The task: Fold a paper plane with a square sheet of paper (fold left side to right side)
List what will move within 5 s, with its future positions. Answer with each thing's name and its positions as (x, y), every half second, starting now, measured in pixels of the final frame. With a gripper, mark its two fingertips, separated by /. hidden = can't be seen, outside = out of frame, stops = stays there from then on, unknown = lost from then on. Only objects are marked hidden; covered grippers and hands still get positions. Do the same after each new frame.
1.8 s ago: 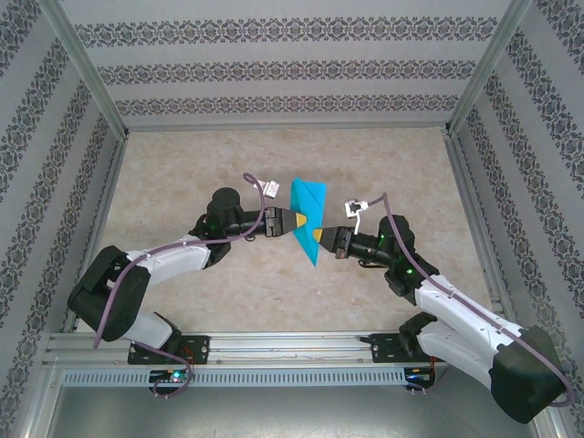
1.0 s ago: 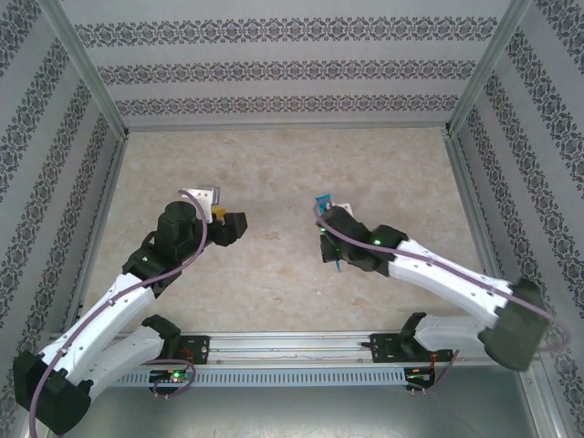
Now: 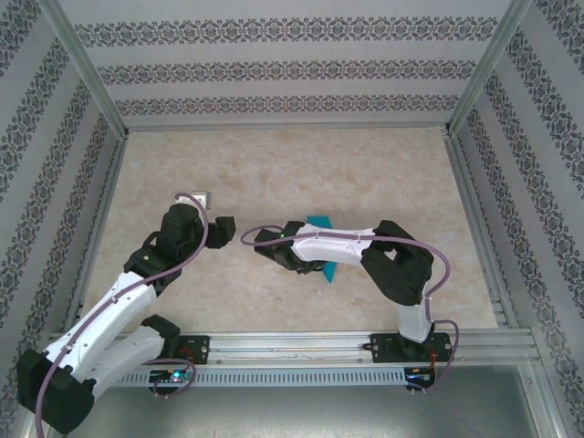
blue folded paper: (322, 245) (321, 247) (320, 247) (320, 247) (320, 248) (319, 249) (310, 250) (302, 251) (301, 254) (299, 257) (299, 259)
robot's left gripper: (207, 219)/(230, 219) (219, 222)/(239, 223) (245, 239)/(258, 238) (275, 244)/(288, 243) (301, 238)/(312, 235) (310, 237)/(310, 237) (302, 234)/(302, 234) (291, 241)/(291, 241) (291, 244)/(291, 244) stops
robot's right gripper: (317, 258)/(324, 253) (298, 257)/(328, 248) (320, 246)/(352, 246) (352, 248)/(380, 258) (352, 256)/(377, 266) (350, 260)/(370, 268) (344, 255)/(364, 264) (334, 253)/(349, 258) (319, 258)/(331, 260) (304, 254)/(311, 253) (309, 245)/(311, 245)

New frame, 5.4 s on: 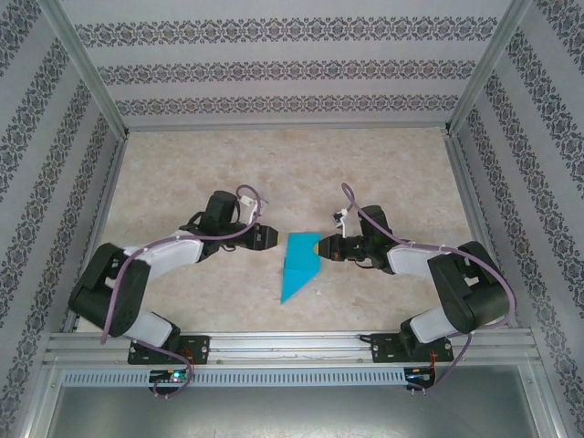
blue folded paper: (299, 262) (300, 262) (301, 261) (302, 261) (303, 260) (305, 262) (308, 263) (312, 264) (316, 265) (319, 265) (322, 264)
robot's left gripper: (275, 237)/(281, 239) (246, 228)/(257, 233) (263, 252)/(274, 261) (289, 279)/(299, 291) (302, 275)/(312, 288) (298, 271)/(306, 283) (298, 275)/(301, 278) (302, 283)/(302, 283) (312, 282)/(312, 282) (316, 280)/(316, 280) (319, 279)/(319, 279)
robot's right gripper: (314, 249)/(314, 249) (316, 251)/(316, 251) (318, 249)/(318, 249) (319, 249)/(319, 249) (320, 249)/(320, 249) (319, 249)/(319, 249) (320, 250)/(320, 250) (336, 240)/(344, 246) (351, 253)/(362, 259) (343, 262)/(353, 267) (334, 260)/(342, 264)

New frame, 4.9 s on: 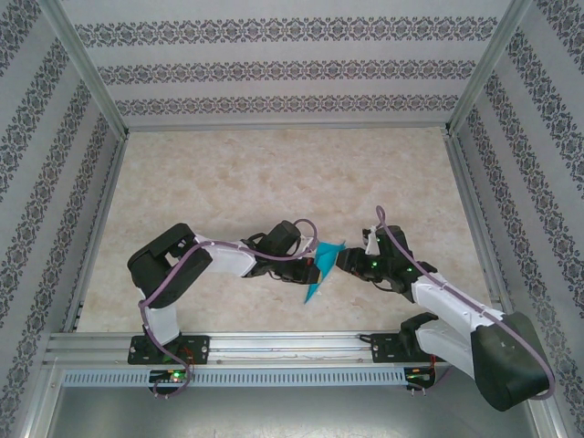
robot's left gripper: (320, 280)/(320, 280) (319, 278)/(319, 278) (319, 276)/(319, 276) (319, 276)/(319, 276) (319, 276)/(319, 276) (316, 276)/(320, 275) (309, 267)/(315, 266) stops
robot's right gripper: (336, 261)/(344, 265) (330, 262)/(337, 266) (324, 254)/(332, 257) stops

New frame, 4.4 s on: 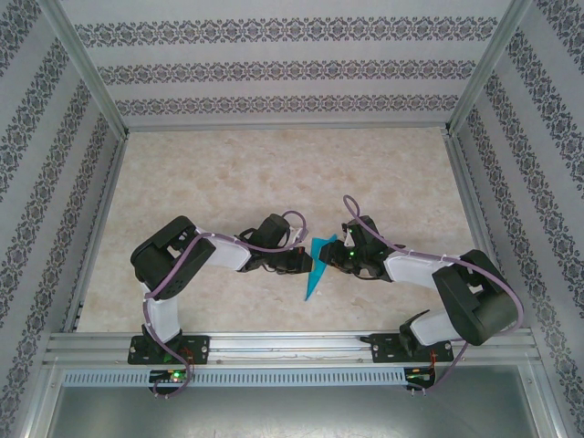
robot's left gripper: (313, 268)/(313, 268) (313, 268)/(313, 268) (312, 268)/(312, 268) (312, 268)/(312, 268) (312, 268)/(312, 268) (309, 266)/(312, 265) (284, 242)/(290, 241) (288, 249)/(290, 249) (298, 262)/(299, 261) (311, 270)/(311, 270) (312, 275)/(313, 275)
robot's right gripper: (320, 257)/(328, 261) (321, 255)/(329, 259) (326, 256)/(326, 256) (324, 259)/(324, 259) (325, 258)/(325, 258) (323, 259)/(323, 259) (320, 258)/(320, 258) (318, 256)/(318, 256) stops

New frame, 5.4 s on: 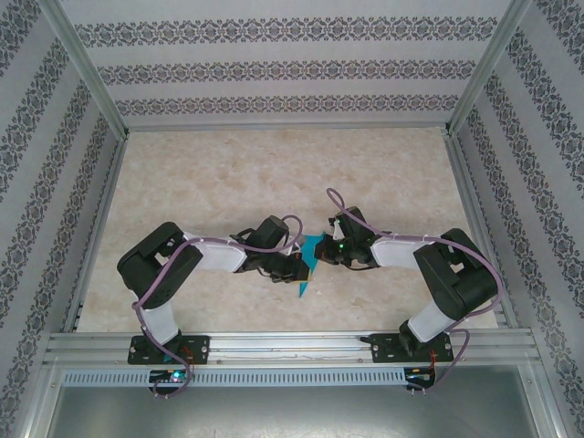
robot's left gripper: (309, 279)/(310, 279) (309, 282)/(309, 282) (309, 283)/(309, 283) (308, 282)/(308, 282) (308, 282)/(308, 282) (308, 282)/(308, 282) (308, 282)/(308, 282) (297, 284)/(297, 284) (295, 269)/(295, 269) (307, 276)/(307, 276) (302, 277)/(302, 277)
robot's right gripper: (316, 256)/(316, 256) (316, 256)/(316, 256) (323, 246)/(323, 246) (315, 259)/(315, 259) (310, 254)/(310, 254) (314, 252)/(314, 252) (318, 243)/(318, 243) (316, 239)/(316, 239) (312, 257)/(312, 257) (309, 261)/(309, 261) (308, 262)/(308, 262)

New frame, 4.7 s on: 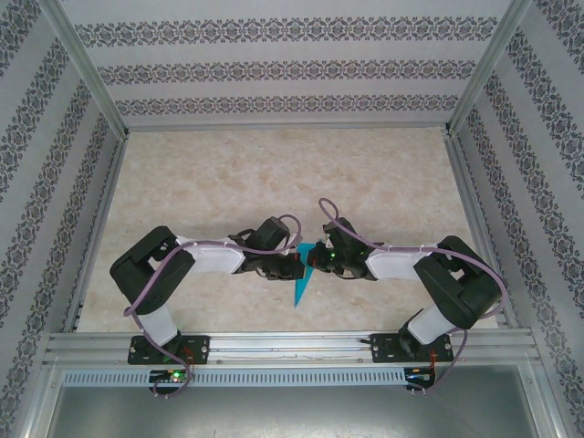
robot's right gripper: (309, 261)/(309, 261) (309, 251)/(309, 251) (309, 252)/(309, 252) (312, 249)/(312, 249) (316, 243)/(316, 243) (327, 230)/(327, 230) (322, 238)/(322, 238) (305, 259)/(305, 259) stops

